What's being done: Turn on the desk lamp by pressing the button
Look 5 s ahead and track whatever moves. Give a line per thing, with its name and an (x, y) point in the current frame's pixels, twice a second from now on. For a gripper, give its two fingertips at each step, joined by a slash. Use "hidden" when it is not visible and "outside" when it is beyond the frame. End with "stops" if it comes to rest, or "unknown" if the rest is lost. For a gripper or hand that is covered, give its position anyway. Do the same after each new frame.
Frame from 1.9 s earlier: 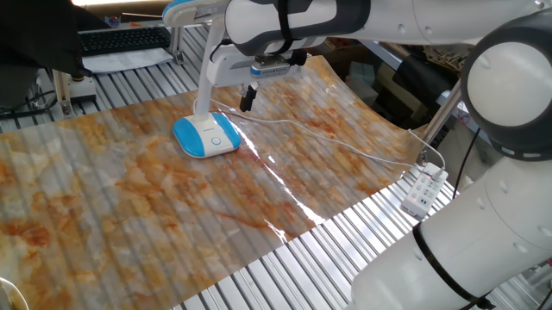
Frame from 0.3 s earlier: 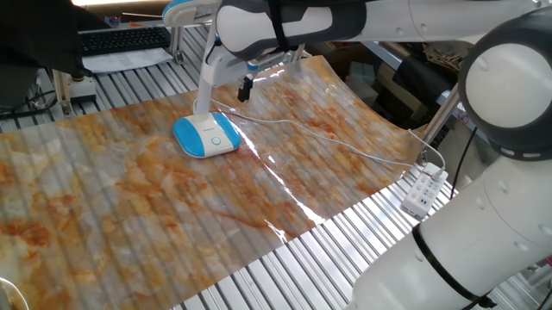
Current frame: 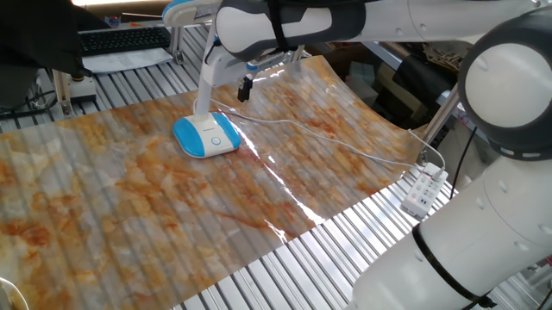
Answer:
robot gripper: (241, 101)/(245, 99) (245, 102)/(249, 101) (246, 107)/(250, 105) (246, 116)/(251, 114) (247, 126)/(251, 124) (246, 126)/(250, 125) (245, 127)/(249, 126) (241, 128)/(246, 127) (235, 129)/(239, 128) (231, 130)/(235, 130) (229, 133)/(234, 132)

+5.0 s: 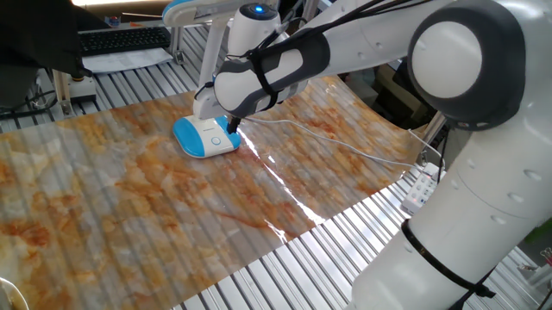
robot gripper: (229, 133)/(234, 132) (227, 128)/(231, 127) (227, 128)/(231, 127) (225, 129)/(229, 128) (221, 132)/(225, 130) (216, 135)/(221, 133) (215, 135)/(220, 134) (218, 137)/(222, 135) stops

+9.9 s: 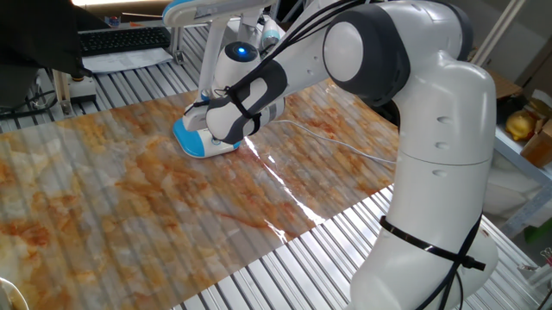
robot gripper: (216, 139)/(220, 139) (216, 141)/(221, 140) (216, 142)/(221, 141) (220, 138)/(224, 137) (224, 132)/(228, 130) stops

